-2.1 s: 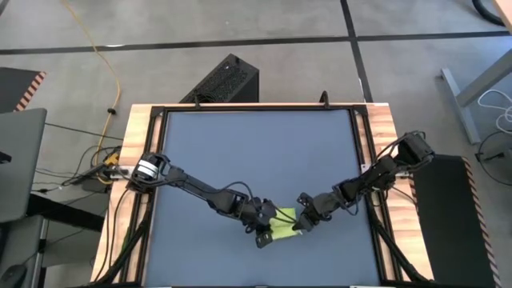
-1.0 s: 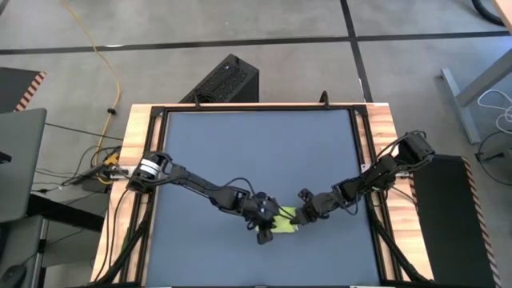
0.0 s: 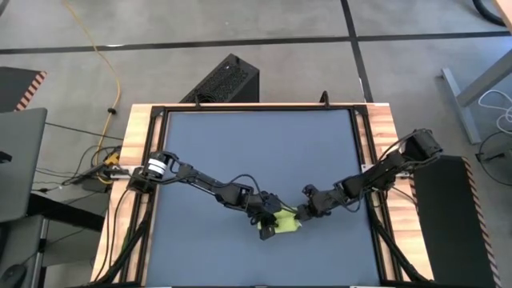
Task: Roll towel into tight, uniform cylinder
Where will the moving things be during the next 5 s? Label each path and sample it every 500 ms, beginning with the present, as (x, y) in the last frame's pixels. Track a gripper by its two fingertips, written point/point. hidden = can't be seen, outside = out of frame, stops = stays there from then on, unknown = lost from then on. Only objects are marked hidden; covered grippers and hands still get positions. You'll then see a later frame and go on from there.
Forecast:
robot's left gripper: (275, 221)/(276, 226) (275, 221)/(277, 225) (275, 220)/(277, 223) (274, 220)/(277, 223) (274, 220)/(276, 223) (274, 215)/(277, 217) (265, 208)/(267, 211) (276, 220)/(275, 226) (270, 225)/(269, 231) stops
robot's right gripper: (296, 216)/(300, 214) (303, 219)/(305, 215) (302, 235)/(299, 227) (292, 227)/(290, 219) stops

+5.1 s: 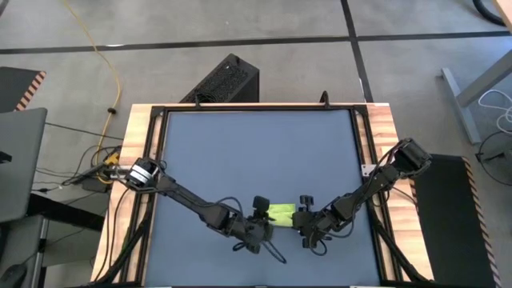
robot's left gripper: (276, 221)/(274, 227) (275, 221)/(274, 229) (267, 218)/(265, 230) (263, 220)/(264, 231) (260, 230)/(260, 231) (265, 233)/(265, 233) (277, 233)/(276, 238) (273, 224)/(272, 238) (264, 220)/(265, 233) (261, 227)/(261, 227) (262, 239)/(262, 239)
robot's right gripper: (292, 227)/(292, 218) (292, 227)/(292, 218) (292, 227)/(292, 218) (292, 227)/(292, 218) (294, 226)/(294, 218) (294, 226)/(294, 222) (294, 226)/(294, 222) (293, 225)/(293, 222) (292, 225)/(293, 222) (293, 227)/(293, 223) (295, 232)/(296, 229)

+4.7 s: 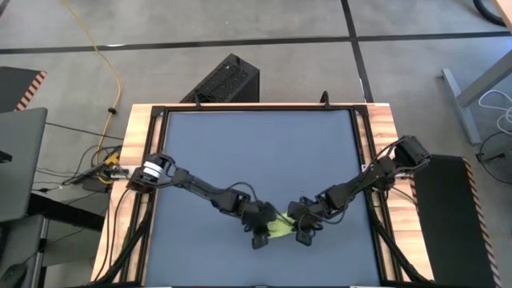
robot's left gripper: (263, 236)/(263, 236) (262, 239)/(262, 239) (260, 235)/(260, 235) (261, 234)/(261, 234) (263, 232)/(263, 232) (264, 232)/(264, 232) (264, 232)/(264, 232) (262, 234)/(263, 235) (257, 230)/(258, 232) (272, 215)/(272, 219) (276, 228)/(275, 233)
robot's right gripper: (294, 230)/(294, 227) (296, 231)/(297, 229) (294, 228)/(296, 225) (293, 227)/(297, 222) (301, 222)/(303, 214) (298, 230)/(296, 221) (294, 229)/(292, 220) (293, 228)/(293, 228) (292, 230)/(292, 229) (290, 228)/(290, 227) (288, 226)/(288, 225)

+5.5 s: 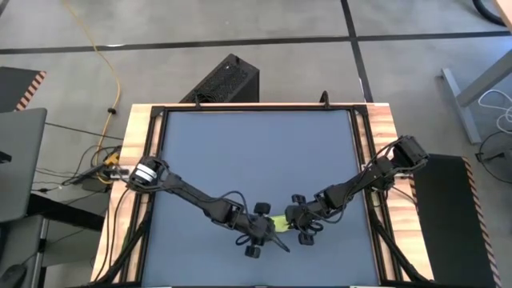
robot's left gripper: (275, 233)/(273, 240) (274, 226)/(273, 234) (266, 226)/(265, 233) (265, 226)/(265, 232) (268, 223)/(269, 229) (268, 224)/(269, 230) (271, 224)/(272, 229) (271, 223)/(272, 227) (274, 222)/(274, 225) (279, 214)/(279, 220) (282, 209)/(283, 220)

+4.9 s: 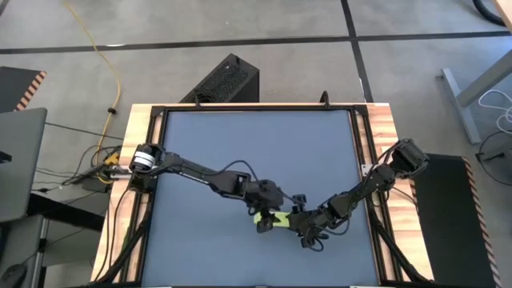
lime green towel: (274, 220) (274, 220) (274, 220) (274, 220) (274, 220) (262, 213) (226, 205) (198, 206) stops
robot's left gripper: (281, 210)/(281, 219) (286, 208)/(287, 222) (280, 208)/(281, 222) (276, 213)/(276, 227) (271, 218)/(272, 224) (267, 216)/(267, 216) (228, 195)/(228, 196) (194, 207)/(195, 207) (196, 202)/(201, 202) (189, 200)/(200, 202) (214, 195)/(221, 198)
robot's right gripper: (289, 229)/(287, 218) (288, 228)/(287, 217) (288, 228)/(287, 217) (288, 228)/(286, 217) (288, 227)/(286, 216) (301, 218)/(301, 207) (310, 213)/(311, 201) (303, 209)/(305, 197) stops

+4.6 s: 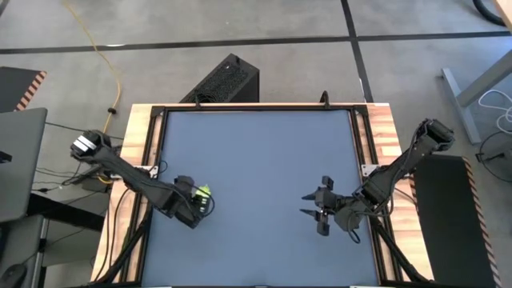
robot's left gripper: (189, 198)/(200, 201) (218, 194)/(222, 197) (209, 191)/(209, 191) (209, 184)/(209, 184) (200, 199)/(200, 199) (188, 185)/(188, 185) (194, 192)/(194, 192) (198, 194)/(198, 194) (193, 190)/(193, 190) (228, 178)/(228, 178) (238, 150)/(238, 150)
robot's right gripper: (301, 210)/(302, 198) (301, 211)/(303, 199) (301, 211)/(303, 199) (302, 211)/(303, 199) (301, 211)/(303, 199) (298, 206)/(300, 195) (298, 207)/(301, 196) (299, 207)/(302, 196) (299, 208)/(301, 197) (311, 185)/(312, 175) (326, 164)/(326, 163)

